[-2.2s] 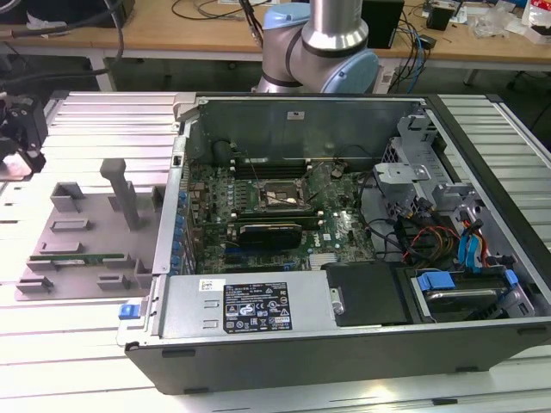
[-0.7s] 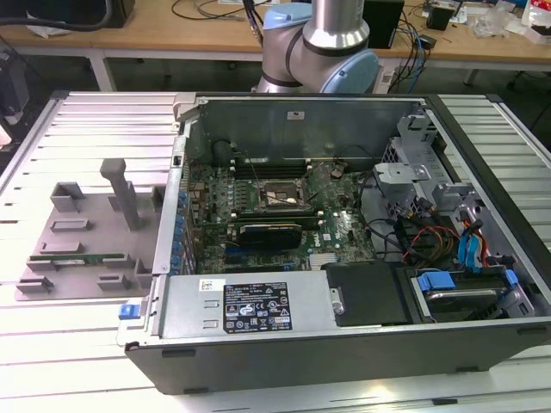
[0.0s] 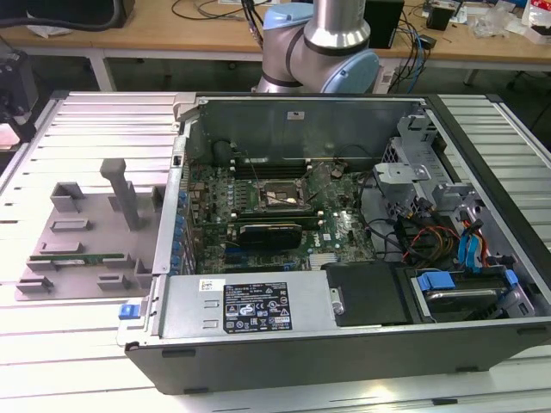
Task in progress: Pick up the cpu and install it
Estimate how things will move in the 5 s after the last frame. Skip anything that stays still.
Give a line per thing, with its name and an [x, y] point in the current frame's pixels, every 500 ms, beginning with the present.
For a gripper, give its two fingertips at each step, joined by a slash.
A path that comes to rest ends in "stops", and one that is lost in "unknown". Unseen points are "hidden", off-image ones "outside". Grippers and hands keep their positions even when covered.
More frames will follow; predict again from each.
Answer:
square silver CPU chip: [2, 135] [17, 136] [34, 136] [53, 137] [85, 137] [107, 136] [125, 136] [144, 136] [164, 135] [191, 135] [226, 135]
gripper: [35, 146]/outside [50, 146]/[12, 147] [69, 145]/[31, 147] [86, 145]/[49, 147] [112, 145]/[75, 146] [134, 144]/[98, 146] [154, 144]/[118, 145] [173, 143]/[137, 145] [189, 143]/[154, 145] [220, 143]/[184, 144] [252, 142]/[217, 143]

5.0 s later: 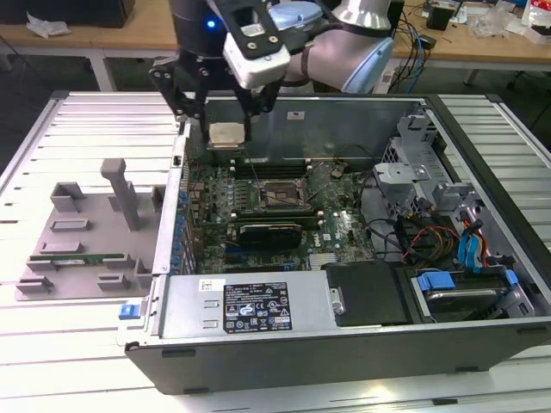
square silver CPU chip: [226, 135] [261, 135] [281, 136] [280, 140] [279, 142] [282, 145] [285, 146] [286, 145] [283, 150] stops
gripper: [252, 142]/[217, 143] [278, 141]/[243, 143] [298, 142]/[264, 143] [296, 146]/[264, 147] [295, 148]/[263, 150] [297, 151]/[266, 152] [302, 152]/[272, 154] [300, 150]/[271, 151] [296, 156]/[268, 157] stops

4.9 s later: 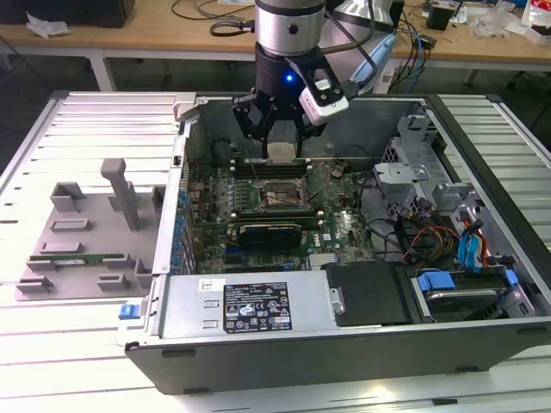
gripper: [295, 157]/[268, 158] [295, 157]/[268, 158] [296, 158]/[268, 157] [297, 160]/[269, 156] [297, 162]/[270, 156] [297, 163]/[270, 155] [296, 164]/[271, 155] [296, 165]/[272, 155] [295, 166]/[273, 154] stops

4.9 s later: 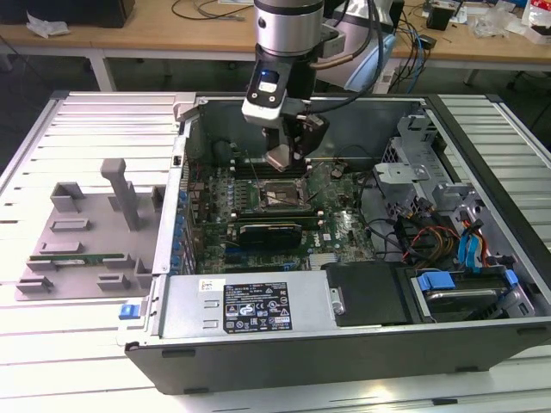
square silver CPU chip: [282, 157] [282, 158] [282, 159] [282, 159] [282, 160] [281, 161] [281, 167] [281, 171] [281, 176] [281, 178] [282, 180]
gripper: [294, 169]/[275, 154] [292, 170]/[276, 154] [291, 171]/[278, 154] [289, 172]/[279, 154] [287, 173]/[280, 154] [286, 173]/[280, 155] [286, 180]/[280, 161] [286, 184]/[280, 165] [285, 189]/[280, 170] [285, 195]/[280, 176] [286, 194]/[281, 176]

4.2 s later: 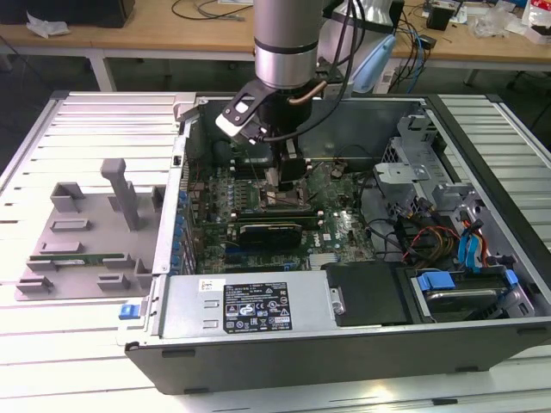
square silver CPU chip: [281, 177] [282, 179] [283, 181] [284, 183] [285, 184] [285, 186] [284, 188] [282, 190] stops
gripper: [285, 191]/[280, 172] [285, 194]/[280, 176] [286, 194]/[282, 176] [289, 195]/[285, 177] [289, 197]/[285, 180] [288, 198]/[284, 181] [285, 202]/[282, 185] stops

